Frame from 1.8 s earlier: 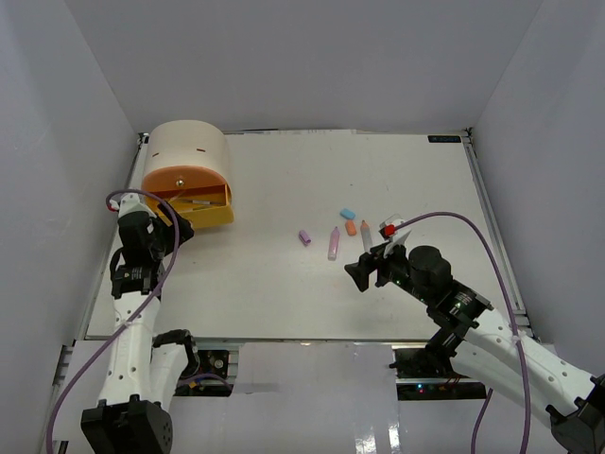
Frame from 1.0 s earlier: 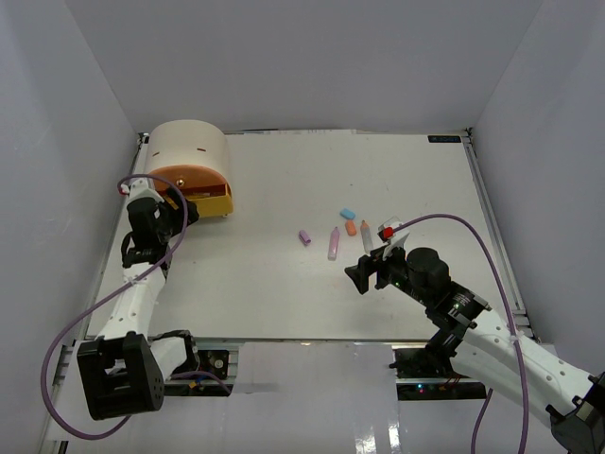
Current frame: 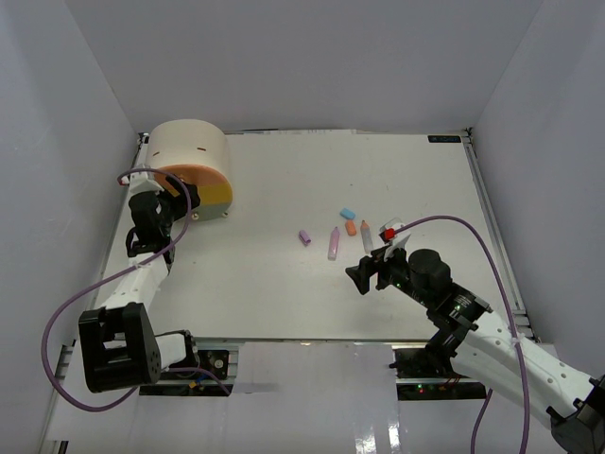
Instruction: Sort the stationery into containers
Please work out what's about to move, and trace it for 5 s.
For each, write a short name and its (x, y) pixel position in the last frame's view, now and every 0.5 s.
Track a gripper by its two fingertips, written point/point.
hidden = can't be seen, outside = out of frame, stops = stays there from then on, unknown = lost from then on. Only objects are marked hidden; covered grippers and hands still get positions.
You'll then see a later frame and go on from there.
robot's left gripper: (169, 198)/(193, 186) (171, 214)/(191, 197) (191, 246)/(198, 229) (194, 238)/(198, 225) (191, 224)/(194, 213) (192, 221)/(194, 212) (193, 218)/(194, 212) (193, 219)/(194, 218) (195, 228)/(198, 219) (194, 218)/(197, 210) (195, 216)/(197, 209)

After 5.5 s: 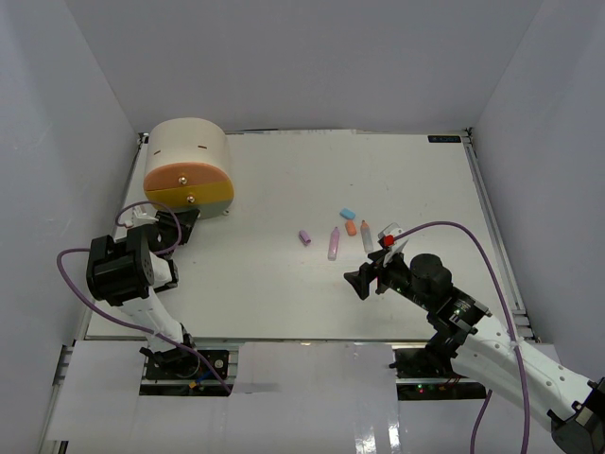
grey-green drawer: (195, 209) (196, 216) (198, 224) stops
blue highlighter: hidden hidden hidden hidden hidden hidden (388, 242) hidden hidden (367, 235) (327, 232)
robot's left gripper: (196, 214)/(197, 210) (197, 224)/(199, 220) (199, 237)/(201, 233) (199, 242)/(201, 236) (195, 254)/(202, 235) (179, 234)/(197, 215) (190, 236)/(213, 224) (190, 238)/(214, 226) (204, 237)/(226, 229) (246, 240)/(264, 234) (302, 236)/(323, 234)
robot's right gripper: (344, 274)/(367, 255) (344, 274)/(367, 255) (344, 274)/(367, 255) (344, 274)/(367, 256) (347, 273)/(370, 256) (363, 251)/(394, 246) (385, 243)/(415, 249) (382, 246)/(402, 252) (388, 251)/(395, 253) (361, 247)/(369, 247) (322, 248)/(328, 245)

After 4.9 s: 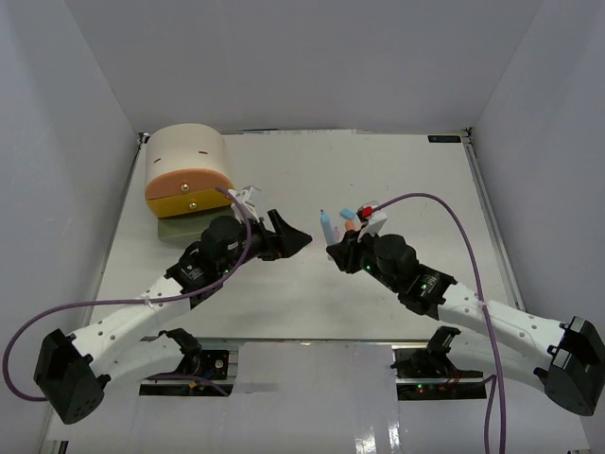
blue highlighter: (328, 233) (326, 231) (321, 228) (301, 221) (281, 213) (262, 209) (254, 227) (251, 233) (248, 231) (246, 231) (240, 227)
robot's left gripper: (290, 238)/(309, 236) (309, 229)/(326, 226) (323, 230)/(336, 229) (330, 228)/(337, 228) (324, 231)/(328, 231) (268, 206)/(272, 206) (259, 231)/(263, 233) (256, 234)/(260, 235) (254, 233)/(258, 234) (253, 232)/(257, 233) (247, 228)/(251, 229)
robot's right gripper: (329, 247)/(335, 244) (323, 247)/(330, 244) (322, 246)/(328, 243) (323, 245)/(329, 242) (317, 253)/(334, 245) (346, 242)/(374, 237) (341, 211)/(364, 204) (338, 212)/(353, 204) (341, 215)/(350, 209) (339, 212)/(344, 208) (306, 267)/(309, 259)

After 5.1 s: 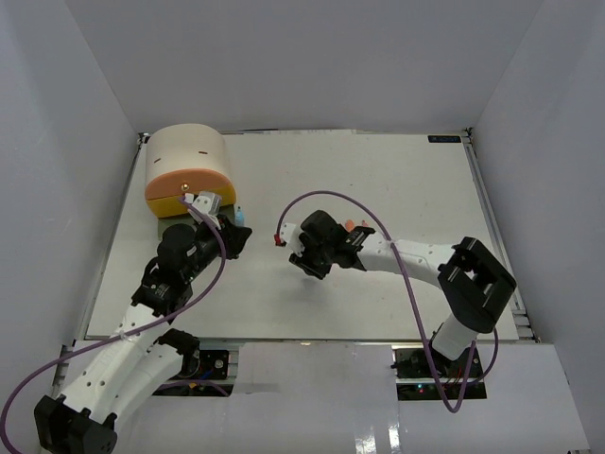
robot's right gripper: (307, 271)/(310, 263) (312, 290)/(318, 273) (321, 299)/(332, 275) (319, 291)/(333, 269) (322, 283)/(338, 262) (325, 280)/(341, 259) (331, 275)/(348, 256) (340, 278)/(357, 259) (323, 260)/(346, 250) (320, 272)/(340, 267) (318, 274)/(334, 270)

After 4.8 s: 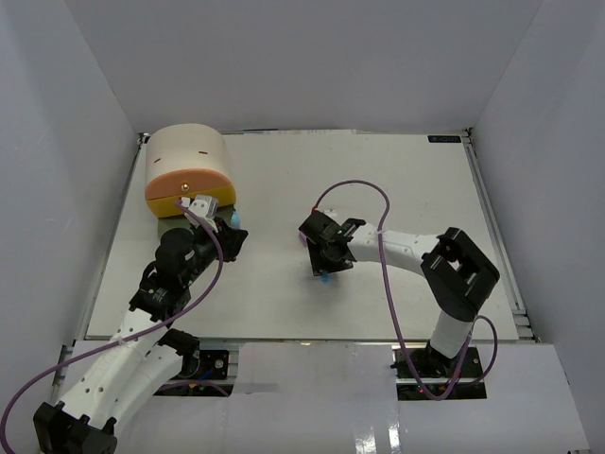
blue highlighter: (235, 230) (235, 230) (239, 231) (244, 234) (249, 237) (253, 239) (252, 239) (251, 239) (250, 238) stops
blue highlighter cap: (323, 275) (328, 273) (329, 274) (315, 252) (291, 211) (270, 188) (257, 198) (250, 205) (249, 211) stops
robot's left gripper: (242, 230)/(246, 231) (242, 230)/(246, 231) (245, 232)/(249, 233) (254, 235)/(257, 237) (261, 239)/(265, 242) (262, 237)/(265, 240) (260, 237)/(264, 240) (260, 236)/(263, 239) (257, 235)/(261, 238) (257, 233)/(260, 235) (261, 226)/(265, 229)
robot's right gripper: (319, 272)/(337, 269) (318, 274)/(333, 270) (322, 273)/(333, 269) (319, 266)/(327, 263) (290, 189)/(298, 186) (253, 190)/(262, 186) (247, 195)/(255, 192) (242, 204)/(251, 200) (242, 210)/(250, 206) (241, 211)/(249, 208) (247, 208)/(256, 205)

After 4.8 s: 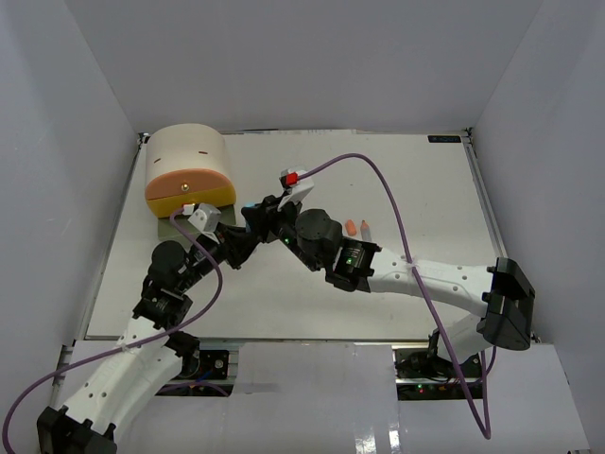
blue highlighter: (251, 235) (255, 233) (258, 233) (261, 233) (262, 235) (261, 241) (261, 243) (259, 239) (254, 231) (240, 224) (217, 221)
blue highlighter cap: (251, 212) (257, 211) (261, 209) (263, 210) (264, 213) hidden hidden (259, 218) (251, 211) (232, 206) (199, 207)
robot's left gripper: (259, 229)/(263, 232) (265, 227)/(268, 230) (267, 226)/(271, 229) (269, 224)/(273, 227) (270, 228)/(273, 230) (268, 242)/(271, 245) (269, 243)/(272, 245) (268, 234)/(271, 237) (266, 227)/(270, 230) (251, 223)/(255, 223) (216, 216)/(218, 213)
robot's right gripper: (243, 209)/(252, 206) (252, 210)/(261, 207) (255, 211)/(263, 208) (257, 210)/(265, 208) (258, 214)/(267, 212) (256, 226)/(264, 224) (257, 226)/(266, 223) (254, 229)/(268, 224) (249, 218)/(276, 209) (310, 205)/(345, 201) (340, 227)/(371, 224)

